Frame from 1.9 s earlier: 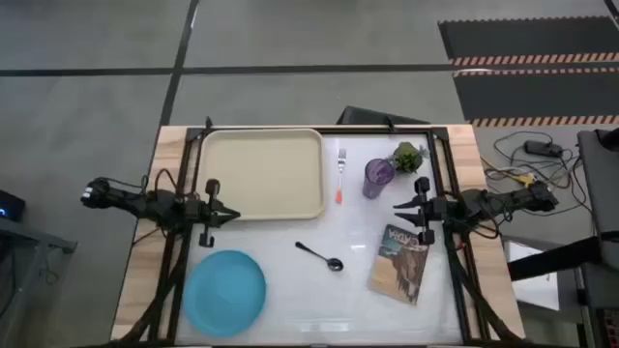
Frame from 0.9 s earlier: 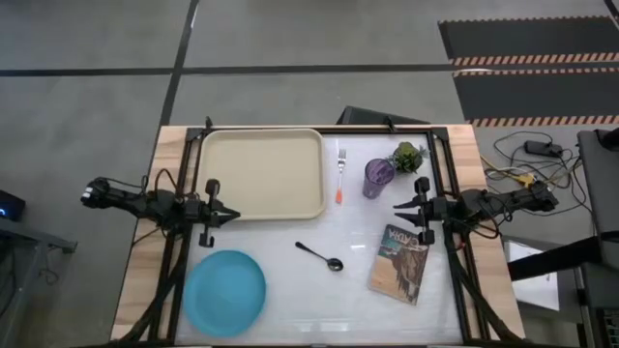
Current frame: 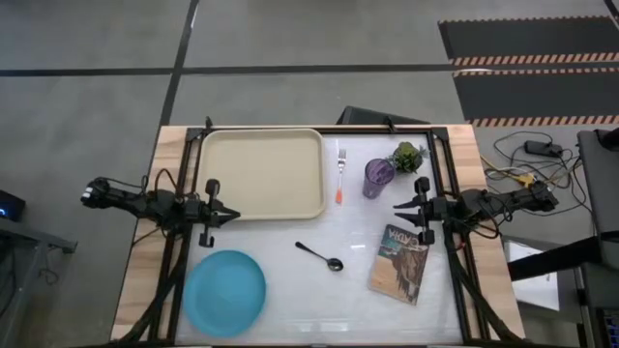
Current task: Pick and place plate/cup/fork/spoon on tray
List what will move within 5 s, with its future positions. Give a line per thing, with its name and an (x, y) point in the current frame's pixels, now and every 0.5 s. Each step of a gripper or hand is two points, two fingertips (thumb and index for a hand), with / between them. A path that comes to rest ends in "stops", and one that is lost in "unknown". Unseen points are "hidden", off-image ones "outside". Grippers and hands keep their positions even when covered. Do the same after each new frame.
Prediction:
robot's left gripper: (240, 215)/(240, 215) (240, 215)/(240, 215) (240, 215)/(240, 215) (239, 214)/(239, 214) (223, 196)/(223, 196) (245, 193)/(245, 193) (277, 209)/(277, 209) (285, 241)/(285, 241) (270, 308)/(270, 308) (265, 310)/(265, 310) (261, 309)/(266, 310)
robot's right gripper: (395, 214)/(395, 210) (395, 214)/(395, 210) (395, 214)/(395, 210) (394, 200)/(395, 196) (397, 196)/(398, 192) (399, 194)/(399, 190) (400, 193)/(401, 189) (406, 187)/(407, 183) stops

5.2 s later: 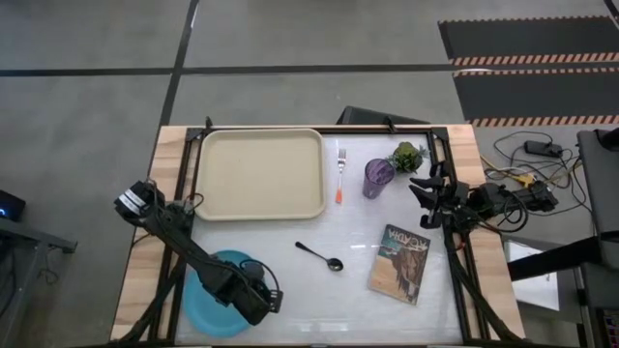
blue plate: (224, 293) (223, 295) (222, 298) (254, 286) (304, 213) (281, 198) (259, 184) (237, 170) stops
robot's left gripper: (258, 305)/(266, 307) (259, 304)/(266, 305) (261, 311)/(262, 312) (277, 311)/(277, 311) (308, 248)/(308, 248) (268, 185)/(268, 185) (264, 187)/(264, 187) (262, 189)/(263, 189) (261, 185)/(265, 189) (298, 176)/(299, 180) (277, 173)/(278, 177)

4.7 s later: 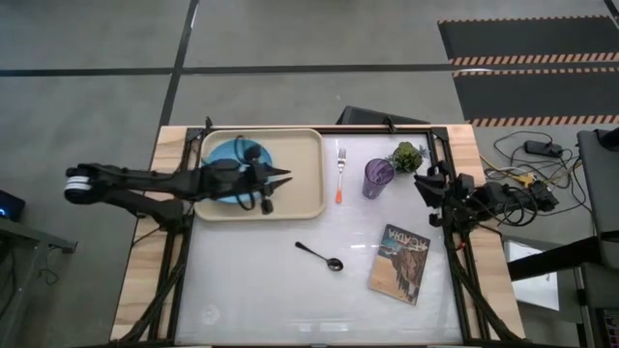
purple cup: (377, 178) (377, 178) (377, 178) (377, 178) (377, 178) (377, 178) (377, 178) (377, 178) (377, 178) (377, 178) (348, 161)
human hand: outside outside outside outside (54, 131)/(67, 134) (21, 47)/(32, 51) outside outside outside outside outside
robot's left gripper: (289, 172)/(291, 176) (272, 171)/(273, 175) (271, 169)/(272, 173) (283, 165)/(284, 169) (273, 159)/(274, 163) (272, 160)/(274, 164) (268, 154)/(270, 158) (255, 145)/(258, 150) stops
robot's right gripper: (414, 181)/(414, 177) (414, 175)/(414, 172) (407, 172)/(408, 169) (401, 167)/(403, 164) (392, 173)/(393, 171) (391, 172)/(396, 166) (384, 158)/(391, 149) (374, 155)/(377, 144) (376, 165)/(379, 155) (376, 161)/(376, 160) (370, 141)/(370, 141)

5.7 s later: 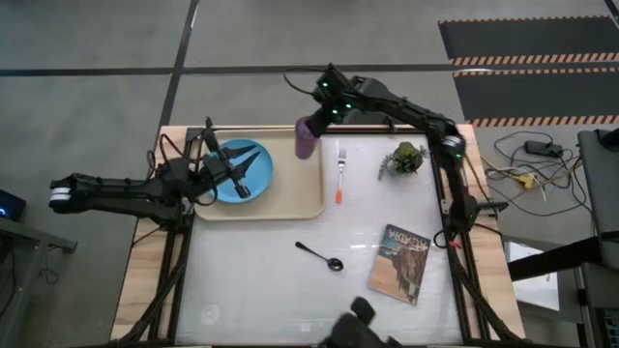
robot's left gripper: (254, 145)/(257, 150) (254, 146)/(256, 150) (254, 145)/(256, 150) (253, 145)/(256, 149) (253, 145)/(256, 149) (257, 147)/(260, 151) (269, 159)/(271, 163) (284, 174)/(285, 177) (300, 181)/(301, 184) (315, 185)/(317, 188) (333, 191)/(335, 193)
robot's right gripper: (315, 119)/(315, 119) (310, 116)/(310, 116) (307, 116)/(311, 113) (310, 109)/(316, 105) (310, 142)/(313, 137) (328, 184)/(328, 180) (351, 206)/(351, 202) (368, 202)/(368, 198) (385, 199)/(384, 195) (394, 201)/(393, 197) (402, 200)/(401, 196)

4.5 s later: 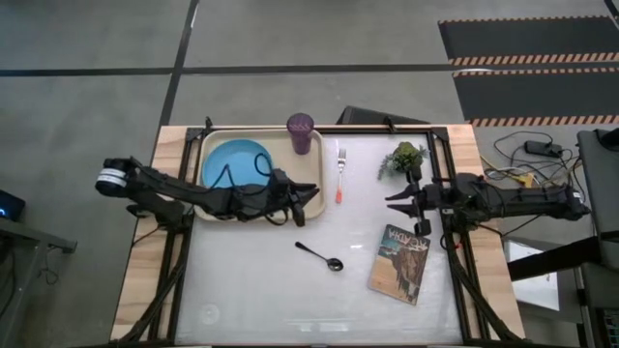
black spoon: (320, 256) (320, 256) (320, 256) (320, 256) (320, 256) (320, 256) (320, 257) (320, 259) (323, 251) (311, 208) (297, 186)
robot's left gripper: (315, 185)/(317, 188) (333, 191)/(335, 193) (334, 193)/(337, 195) (336, 191)/(339, 194) (327, 239)/(327, 244) (323, 249)/(321, 261) (320, 251)/(319, 263) (321, 255)/(320, 261) (321, 258)/(321, 258) (314, 208)/(314, 208) (303, 180)/(303, 180)

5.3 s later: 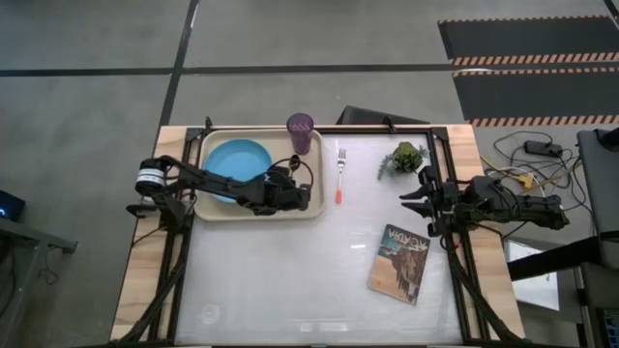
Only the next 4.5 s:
robot's left gripper: (292, 178)/(292, 178) (285, 177)/(285, 177) (284, 178)/(284, 178) (283, 178)/(286, 178) (292, 177)/(294, 178) (306, 183)/(308, 186) (294, 196)/(294, 199) (261, 183)/(261, 186) (250, 185)/(250, 188) (246, 185)/(247, 188)
robot's right gripper: (401, 203)/(400, 199) (401, 203)/(400, 199) (401, 203)/(400, 199) (401, 203)/(400, 199) (400, 201)/(399, 197) (402, 194)/(401, 190) (396, 189)/(395, 186) (363, 174)/(364, 171) (340, 171)/(343, 169) (337, 172)/(339, 171)

